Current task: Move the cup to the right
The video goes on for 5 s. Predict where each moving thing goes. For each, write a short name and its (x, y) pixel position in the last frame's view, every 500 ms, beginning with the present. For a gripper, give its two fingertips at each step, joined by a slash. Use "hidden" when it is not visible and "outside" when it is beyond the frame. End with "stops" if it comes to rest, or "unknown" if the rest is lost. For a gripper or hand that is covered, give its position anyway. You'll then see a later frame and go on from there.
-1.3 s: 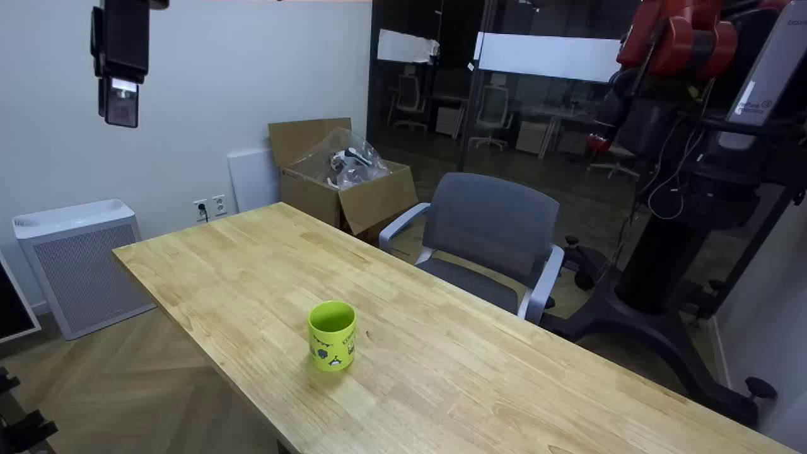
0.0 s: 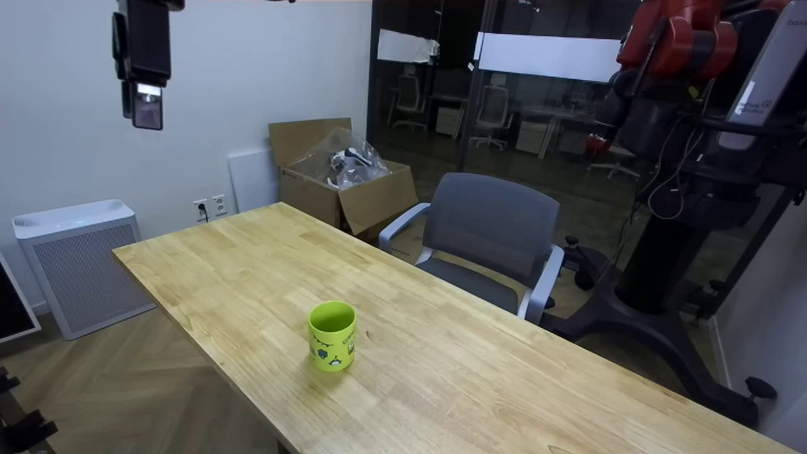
gripper: (148, 125)/(136, 116) (308, 179)/(285, 160) (353, 242)/(327, 221) (353, 255)/(327, 235) (345, 290)/(318, 264) (347, 327)/(318, 298) (360, 340)/(332, 309) (369, 352)/(342, 321) (361, 356)/(343, 336) (347, 347)/(343, 343) (346, 345)/(343, 342)

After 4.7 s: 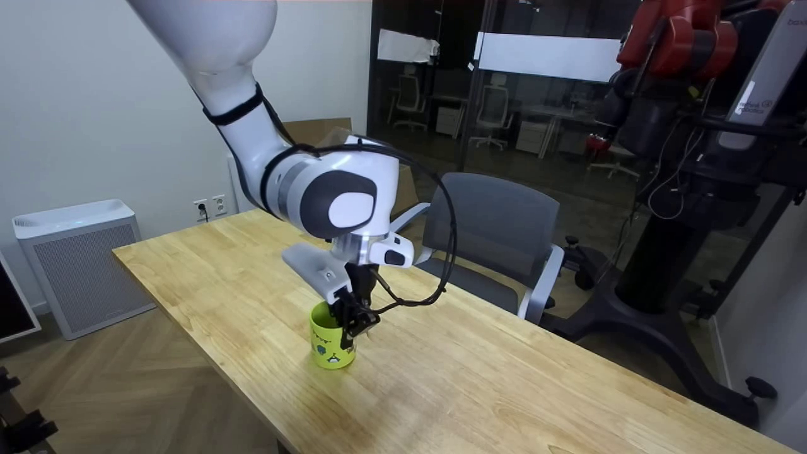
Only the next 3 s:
lime green cup: (333, 334) (333, 334) (370, 340) (406, 351) (416, 372) (423, 380) (426, 383)
gripper: (346, 345)/(343, 342) (346, 345)/(343, 342) (378, 347)/(375, 343) (414, 367)/(412, 362) (422, 392)/(421, 386) (425, 401)/(424, 395) (431, 403)/(430, 390)

